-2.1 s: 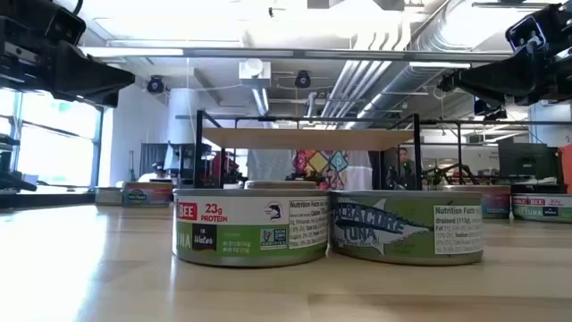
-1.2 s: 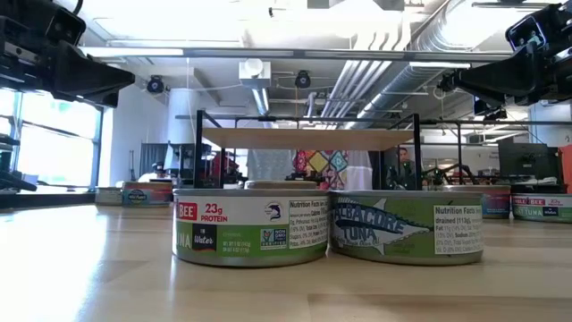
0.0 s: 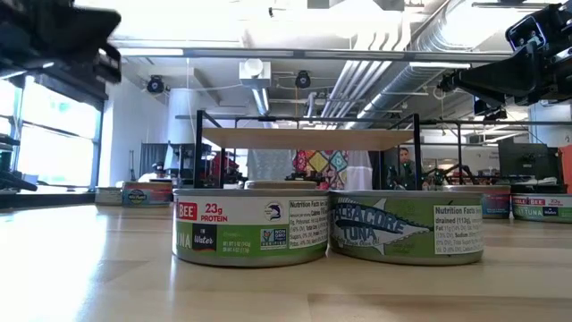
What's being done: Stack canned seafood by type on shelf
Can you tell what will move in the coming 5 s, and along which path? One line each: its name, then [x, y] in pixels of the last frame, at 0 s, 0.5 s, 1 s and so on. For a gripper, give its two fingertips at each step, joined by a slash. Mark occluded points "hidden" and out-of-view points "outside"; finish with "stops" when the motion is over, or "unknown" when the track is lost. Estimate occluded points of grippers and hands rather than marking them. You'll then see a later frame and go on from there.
pink and blue seafood can: [281, 200] [281, 200] [281, 200] [282, 200] [290, 201] [281, 167] [274, 135] [268, 103] [251, 119] [248, 129] [246, 129]
robot's left gripper: [120, 17]/[120, 17] [205, 62]/[203, 61] [297, 127]/[287, 139] [282, 191]/[276, 203] [280, 206]/[280, 206] [276, 147]/[276, 147] [283, 78]/[283, 78] [275, 73]/[275, 73] [256, 108]/[256, 108] [251, 121]/[251, 121] [249, 112]/[249, 116]

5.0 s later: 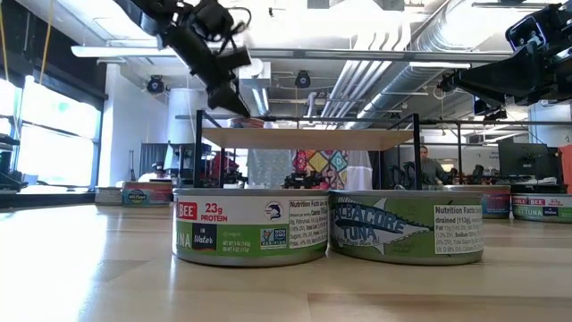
robot's left gripper: [249, 112]/[249, 116] [248, 72]/[249, 75] [251, 51]/[248, 50] [231, 23]/[228, 18] [244, 81]/[245, 81] [260, 117]/[261, 109] [239, 132]/[239, 126] [239, 132]/[238, 127] [241, 134]/[241, 128] [237, 143]/[237, 138] [232, 155]/[232, 150]
robot's right gripper: [459, 80]/[454, 83] [459, 80]/[454, 83] [459, 80]/[454, 83] [459, 80]/[454, 83] [459, 80]/[454, 83] [459, 80]/[454, 83] [456, 81]/[452, 83] [457, 49]/[452, 55] [485, 19]/[476, 27] [442, 86]/[435, 90] [356, 145]/[355, 140]

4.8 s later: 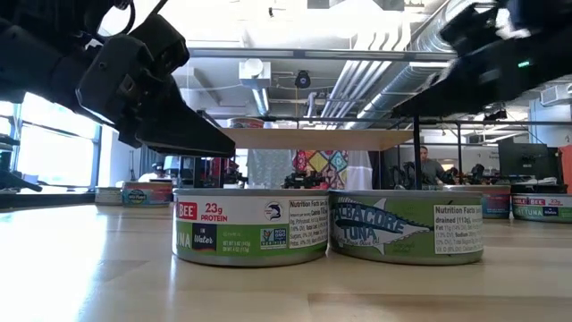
robot's left gripper: [232, 154]/[232, 150] [231, 156]/[231, 152] [231, 157]/[231, 153] [231, 157]/[231, 153] [232, 155]/[233, 150] [232, 155]/[229, 154] [256, 134]/[251, 140] [292, 140]/[285, 150] [305, 194]/[297, 208] [299, 199]/[295, 207] [299, 192]/[299, 192]
robot's right gripper: [391, 116]/[387, 117] [302, 174]/[306, 166] [315, 208]/[314, 197] [347, 159]/[344, 151] [326, 201]/[328, 190] [347, 211]/[347, 211] [335, 195]/[335, 195] [329, 188]/[329, 188] [327, 185]/[327, 185] [317, 169]/[317, 169] [322, 172]/[313, 161]

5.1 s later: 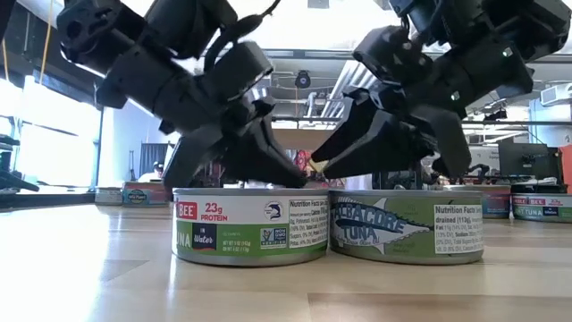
green and white tuna can: [301, 201] [308, 187] [310, 180] [309, 166] [280, 77] [290, 102] [299, 127] [301, 128] [302, 129] stops
robot's left gripper: [304, 182]/[304, 182] [313, 164]/[313, 164] [314, 155]/[314, 155] [269, 127]/[267, 131] [226, 134]/[225, 137] [226, 130]/[225, 132] [226, 130]/[225, 132] [226, 130]/[225, 132] [229, 131]/[229, 133] stops
robot's right gripper: [325, 177]/[313, 161] [335, 199]/[318, 171] [322, 201]/[310, 177] [322, 167]/[317, 154] [282, 74]/[282, 66] [300, 111]/[299, 105] [305, 125]/[303, 111] [295, 101]/[299, 101] [302, 124]/[303, 124] [304, 128]/[304, 128] [303, 107]/[303, 107]

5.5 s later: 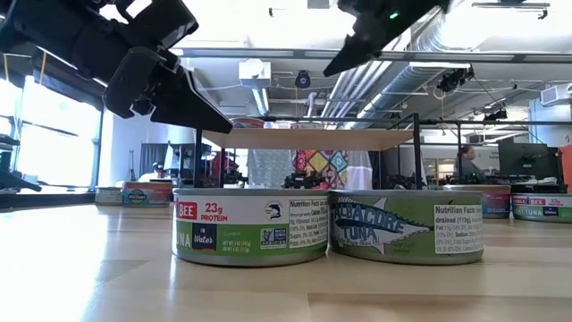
green albacore tuna can: [407, 227] [407, 227] [407, 227] [404, 226] [388, 218] [367, 184] [354, 174] [352, 179] [336, 171] [343, 164] [353, 152]
green and white tuna can: [250, 228] [250, 228] [250, 228] [247, 228] [233, 227] [231, 227] [280, 229] [292, 229] stops
robot's left gripper: [231, 127]/[230, 129] [237, 115]/[238, 116] [242, 107]/[242, 106] [268, 107]/[267, 107] [347, 101]/[339, 103] [345, 120]/[320, 144] [340, 161]/[329, 200] [332, 172]/[329, 189] [323, 161]/[322, 170] [330, 153]/[329, 163] [264, 151]/[259, 159]
robot's right gripper: [325, 75]/[325, 75] [418, 75]/[418, 75] [478, 96]/[438, 110] [425, 243]/[380, 209] [400, 199]/[398, 198] [370, 147]/[369, 147] [350, 140]/[350, 140] [344, 120]/[343, 119] [349, 135]/[335, 120] [338, 154]/[332, 147] [346, 133]/[343, 128]

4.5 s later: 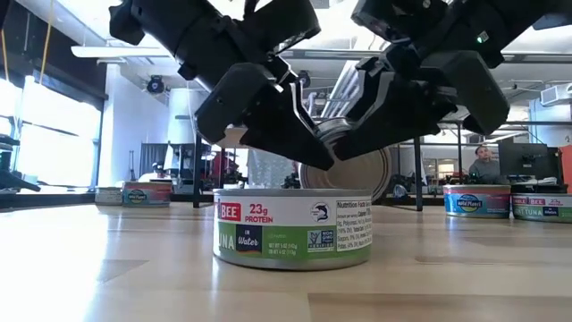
green albacore tuna can: [343, 164] [353, 152] [352, 122] [351, 110] [354, 118] [358, 126] [358, 129] [360, 131] [366, 133] stops
robot's left gripper: [330, 153]/[329, 163] [264, 151]/[259, 159] [229, 136]/[226, 139] [224, 146]/[221, 149] [229, 138]/[228, 141] stops
robot's right gripper: [338, 154]/[332, 147] [346, 133]/[343, 128] [350, 135]/[347, 130] [346, 50]/[346, 46] [348, 114]/[347, 108] [352, 122]/[349, 110] [356, 116]/[356, 116] [355, 131]/[355, 131] [365, 130]/[365, 130] [361, 123]/[361, 123] [341, 81]/[341, 81]

